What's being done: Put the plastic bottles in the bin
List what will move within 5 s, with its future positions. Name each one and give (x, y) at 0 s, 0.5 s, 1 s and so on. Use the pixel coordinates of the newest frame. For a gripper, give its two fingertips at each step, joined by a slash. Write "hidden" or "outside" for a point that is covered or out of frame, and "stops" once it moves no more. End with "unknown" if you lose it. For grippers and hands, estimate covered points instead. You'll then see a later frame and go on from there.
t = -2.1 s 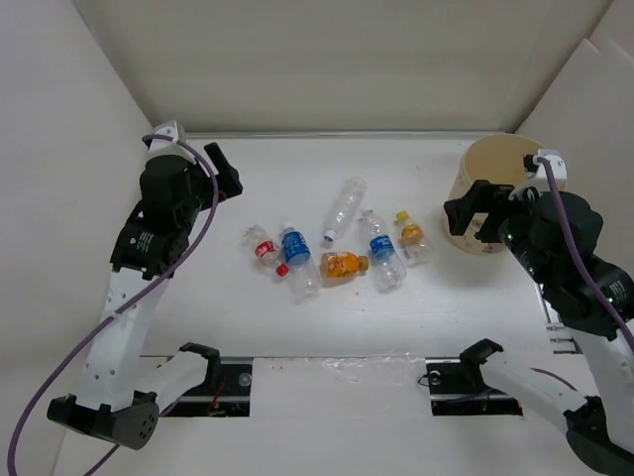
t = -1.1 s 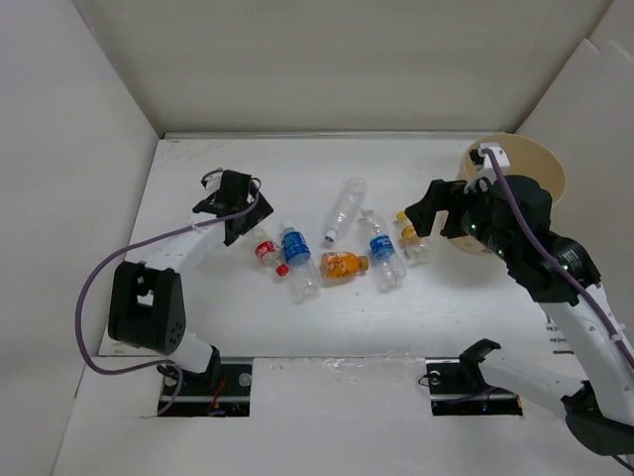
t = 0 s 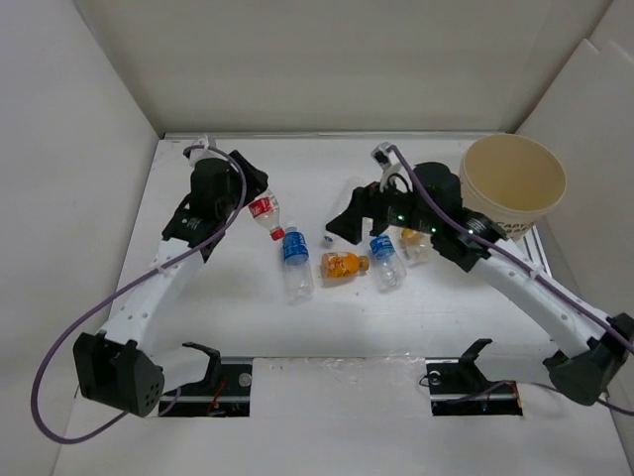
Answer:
clear bottle with red label and cap: (263, 209) (290, 190) (343, 166) (488, 139) (501, 175) hidden hidden hidden hidden hidden hidden
water bottle with blue label: (296, 263) (296, 263) (296, 263) (296, 263) (296, 263) (296, 262) (293, 260) (291, 233) (306, 193) (358, 160) (522, 126)
robot's left gripper: (246, 187)/(263, 176) (292, 156)/(303, 154) (280, 150)/(302, 143) (251, 190)/(277, 173) (248, 211)/(274, 192) (269, 242)/(298, 227) (287, 246)/(297, 241) (276, 202)/(289, 196) (298, 181)/(310, 178) (278, 164)/(309, 158) (311, 183)/(339, 178)
robot's right gripper: (327, 225)/(349, 210) (281, 208)/(295, 195) (309, 183)/(317, 179) (472, 126)/(484, 133) (507, 142)/(528, 166) (452, 132)/(486, 147) (390, 168)/(426, 169) (333, 232)/(356, 217) (287, 229)/(306, 213) (341, 174)/(356, 170) (508, 140)/(535, 154)

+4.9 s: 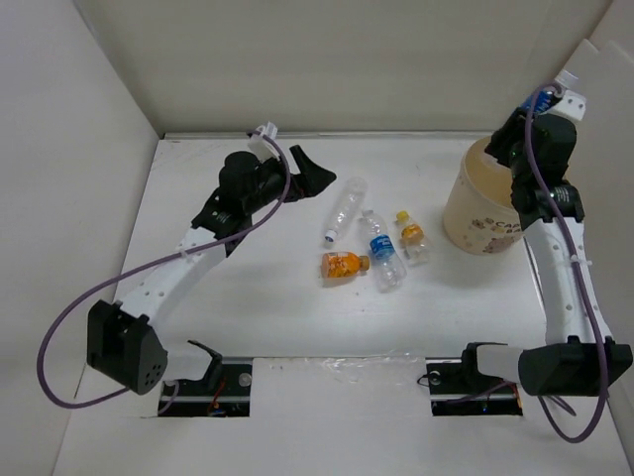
water bottle with blue label: (525, 119) (509, 161) (493, 201) hidden (493, 201) (493, 201) (493, 201) (493, 201) (493, 201) (493, 201) hidden
clear unlabelled bottle: (345, 209) (345, 209) (344, 209) (335, 203) (321, 161) (329, 152) (335, 154) (431, 121) (541, 136) (487, 184) hidden
robot's left gripper: (308, 179)/(334, 174) (313, 162)/(347, 162) (338, 186)/(368, 192) (344, 189)/(348, 190) (323, 138)/(335, 136) (342, 115)/(349, 119) (347, 119)/(352, 125) (305, 118)/(336, 111) (286, 171)/(321, 166) (321, 217)/(356, 225) (328, 235)/(361, 249)
robot's right gripper: (495, 133)/(516, 143) (507, 141)/(544, 162) (473, 150)/(513, 165) (444, 161)/(484, 168) (365, 185)/(392, 178) (322, 196)/(342, 184) (309, 182)/(318, 172) (394, 127)/(415, 128) (527, 135)/(558, 161) (514, 134)/(548, 161) (451, 156)/(489, 168)

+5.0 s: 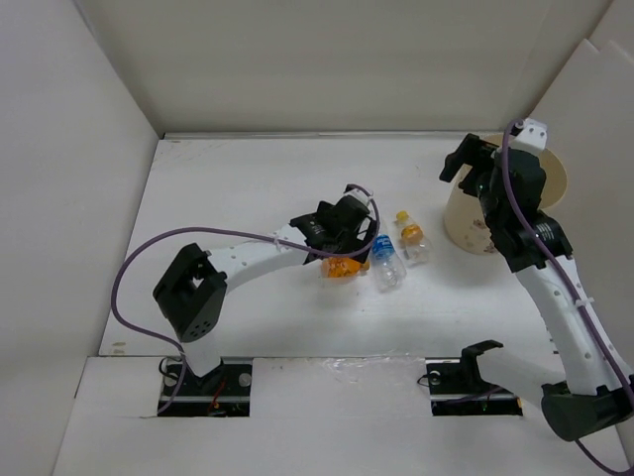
orange juice bottle: (344, 265) (344, 265) (344, 265) (344, 268) (333, 265) (311, 171) (358, 165) (369, 164) (396, 160) (512, 152) (513, 203)
robot's left gripper: (328, 235)/(361, 249) (333, 240)/(363, 260) (340, 241)/(366, 265) (341, 254)/(362, 277) (330, 255)/(345, 265) (309, 158)/(330, 156) (370, 151)/(382, 156) (375, 159)/(384, 164) (351, 150)/(376, 149) (341, 151)/(373, 145) (365, 196)/(400, 190)
robot's right gripper: (451, 156)/(489, 169) (434, 163)/(473, 170) (430, 167)/(469, 172) (439, 166)/(478, 172) (427, 171)/(466, 172) (381, 191)/(405, 178) (352, 210)/(359, 188) (348, 194)/(354, 180) (370, 170)/(384, 161) (498, 143)/(525, 162) (523, 142)/(557, 170)

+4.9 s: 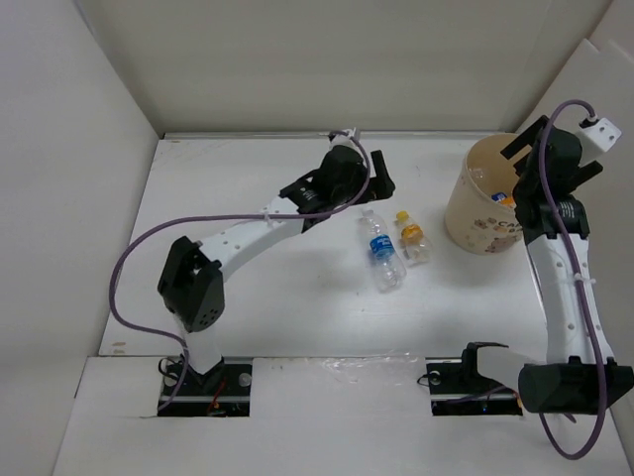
water bottle with blue label: (383, 251) (383, 251) (366, 242) (347, 193) (344, 184) (409, 159) (532, 140) (511, 172) (506, 178) stops
robot's left gripper: (359, 191)/(394, 186) (361, 226)/(394, 220) (367, 231)/(372, 229) (339, 171)/(352, 169) (341, 162)/(354, 164) (312, 152)/(350, 153) (340, 165)/(376, 167) (379, 194)/(413, 192) (390, 229)/(421, 223) (393, 231)/(420, 222) (405, 230)/(418, 224)
robot's right gripper: (525, 143)/(557, 171) (520, 140)/(555, 168) (484, 147)/(521, 166) (375, 190)/(398, 181) (320, 220)/(325, 202) (358, 168)/(369, 164) (509, 136)/(538, 155) (522, 133)/(557, 160) (496, 143)/(534, 166) (491, 150)/(529, 170) (488, 151)/(527, 170)

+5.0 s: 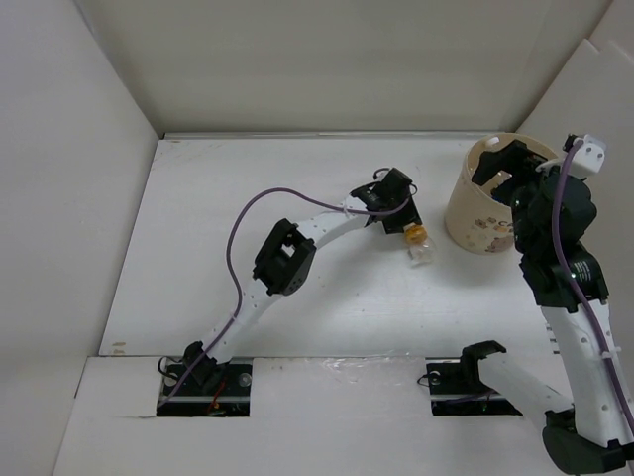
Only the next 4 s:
small bottle with yellow cap: (416, 238) (372, 196) (351, 176) (372, 163) (400, 140) (499, 144) (516, 192) (517, 201) (519, 201)
robot's left gripper: (405, 229)/(417, 224) (358, 204)/(374, 201) (337, 157)/(354, 156) (338, 157)/(356, 158) (300, 151)/(341, 143) (275, 150)/(317, 137) (284, 158)/(327, 149) (249, 166)/(294, 158) (185, 221)/(226, 218)
robot's right gripper: (486, 152)/(525, 170) (427, 163)/(463, 164) (364, 197)/(383, 176) (335, 205)/(347, 192) (365, 172)/(385, 163) (476, 152)/(502, 164) (506, 152)/(540, 177) (467, 165)/(508, 177) (503, 224)/(547, 227)

